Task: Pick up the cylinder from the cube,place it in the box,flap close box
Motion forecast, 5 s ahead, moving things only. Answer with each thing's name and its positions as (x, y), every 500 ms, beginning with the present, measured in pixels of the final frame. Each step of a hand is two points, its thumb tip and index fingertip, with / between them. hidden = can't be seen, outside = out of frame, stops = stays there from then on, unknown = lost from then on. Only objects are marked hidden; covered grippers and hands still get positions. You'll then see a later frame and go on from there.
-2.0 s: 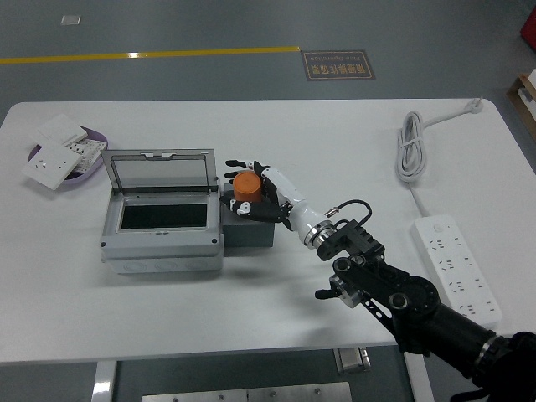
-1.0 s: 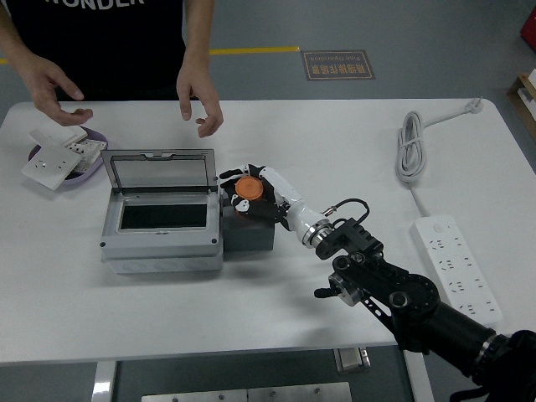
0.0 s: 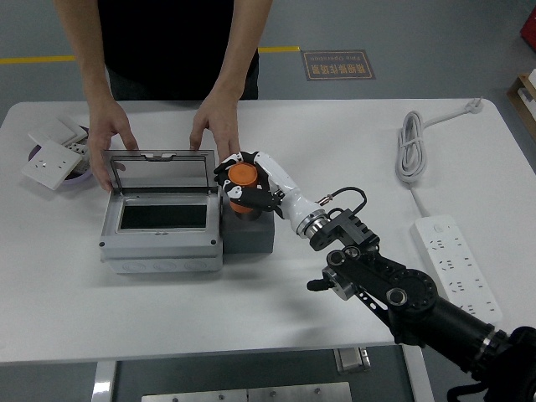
orange cylinder: (243, 187) (204, 172) (201, 189) (208, 199) (210, 203) (210, 199) (207, 191) (204, 187) (205, 185) (204, 181) (202, 180)
white and black robot hand: (225, 185)/(214, 172) (178, 178)/(163, 165) (175, 202)/(164, 190) (182, 209)/(171, 200) (183, 215)/(173, 205) (185, 210)/(175, 201) (183, 203)/(173, 195) (180, 201)/(169, 192) (181, 198)/(168, 187) (178, 193)/(165, 181) (176, 193)/(160, 178)
human hand on the left: (135, 152)/(109, 190) (141, 149)/(109, 189) stops
human hand on the right: (194, 149)/(224, 168) (202, 146)/(228, 170) (204, 152)/(228, 171) (205, 152)/(227, 172) (206, 152)/(226, 174) (206, 151)/(226, 173) (207, 151)/(228, 170) (207, 150)/(229, 167) (207, 148)/(229, 165) stops

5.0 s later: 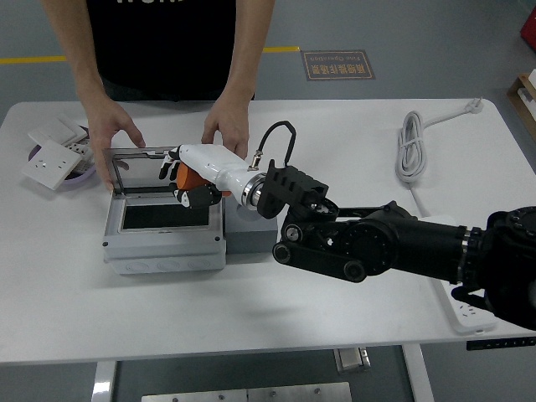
orange cylinder: (202, 180) (202, 191) (147, 218) stops
transparent hinged box lid: (162, 170) (162, 168) (162, 170) (162, 172) (161, 176) (163, 207) (163, 214) stops
white and black robot hand: (176, 193)/(160, 178) (169, 192)/(153, 167) (163, 210)/(147, 165) (107, 173)/(98, 121) (148, 179)/(141, 135) (113, 234)/(101, 188) (127, 229)/(107, 182) (198, 169)/(196, 127) (293, 122)/(300, 86) (341, 132)/(347, 110) (347, 135)/(352, 114)
human hand on the left: (143, 146)/(111, 189) (143, 145)/(111, 188) (143, 146)/(111, 190) (144, 147)/(111, 190) (144, 147)/(110, 191) (139, 157)/(103, 196) (32, 67)/(25, 102) outside outside outside outside
human hand on the right: (206, 145)/(229, 163) (206, 145)/(228, 164) (207, 147)/(227, 166) (207, 142)/(227, 167) (206, 145)/(222, 185) (201, 161)/(221, 179) (138, 107)/(150, 117) outside outside outside outside

